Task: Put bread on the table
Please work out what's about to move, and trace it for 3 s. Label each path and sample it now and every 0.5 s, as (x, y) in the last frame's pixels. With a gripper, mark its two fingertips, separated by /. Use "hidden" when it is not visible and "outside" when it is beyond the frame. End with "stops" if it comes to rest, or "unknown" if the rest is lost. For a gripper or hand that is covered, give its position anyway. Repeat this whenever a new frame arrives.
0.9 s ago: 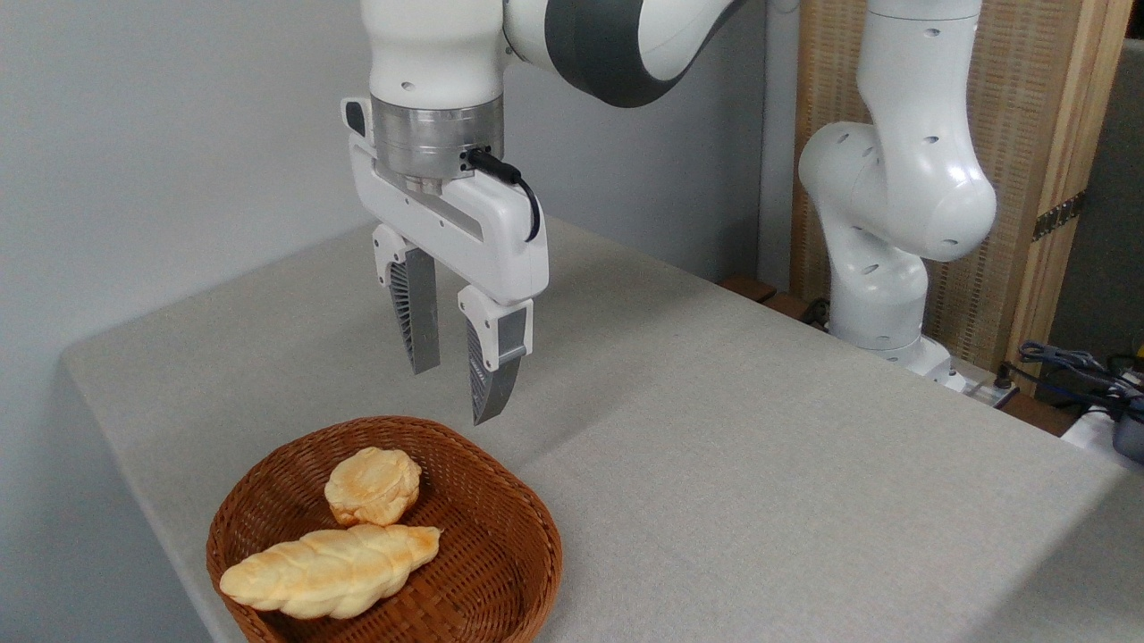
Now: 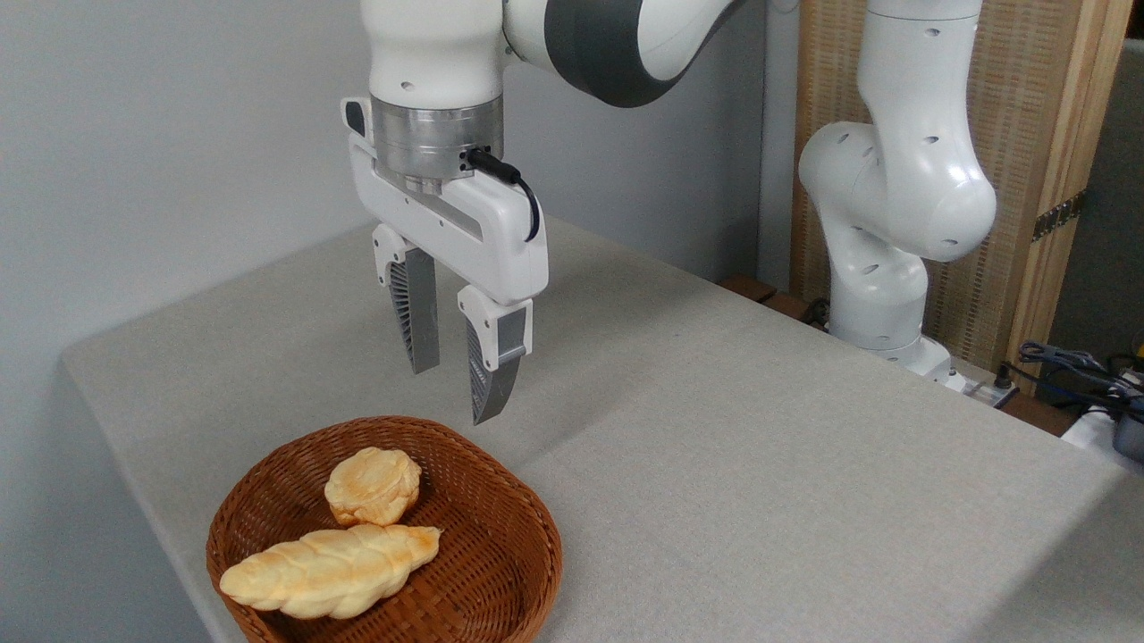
round bread roll: (372, 486) (372, 486) (372, 486) (372, 486) (372, 486) (361, 482) (433, 389)
robot gripper: (425, 370)/(486, 420) (420, 372)/(481, 422) (365, 422)/(413, 475) (361, 444)/(403, 495) (357, 466)/(393, 514) (349, 462)/(373, 491) (421, 371)/(445, 393)

